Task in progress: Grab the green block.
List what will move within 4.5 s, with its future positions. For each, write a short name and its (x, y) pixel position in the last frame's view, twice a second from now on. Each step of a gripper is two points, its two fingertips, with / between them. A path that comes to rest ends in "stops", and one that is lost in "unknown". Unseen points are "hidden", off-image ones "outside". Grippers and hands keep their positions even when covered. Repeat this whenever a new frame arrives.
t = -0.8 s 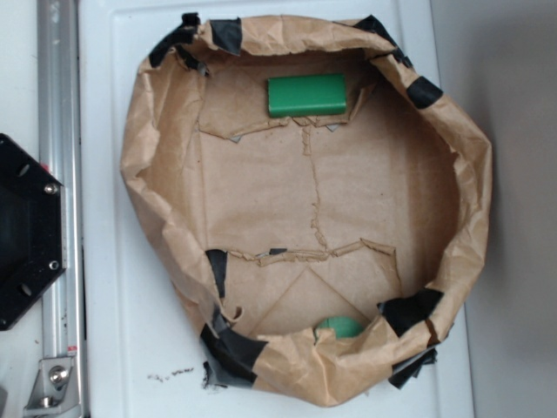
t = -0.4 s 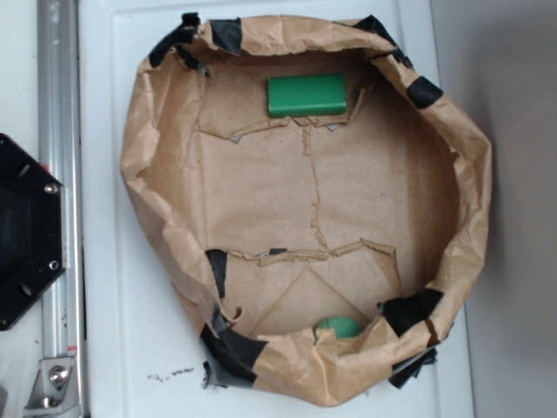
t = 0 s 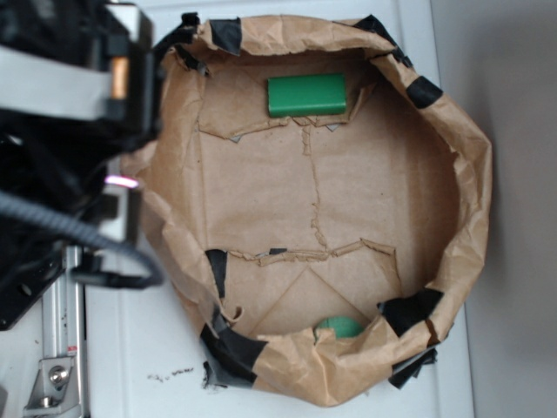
green block: (306, 95) hidden hidden hidden hidden (306, 95) (306, 95) (306, 97) (301, 115) (313, 141)
robot gripper: (122, 185)/(129, 39) (252, 189)/(258, 62) (284, 184)/(290, 64) (288, 181)/(292, 64) (285, 198)/(289, 78) (288, 194)/(292, 81) (299, 160)/(301, 64) (309, 131)/(310, 58) (307, 140)/(309, 93) (317, 172)/(320, 120)

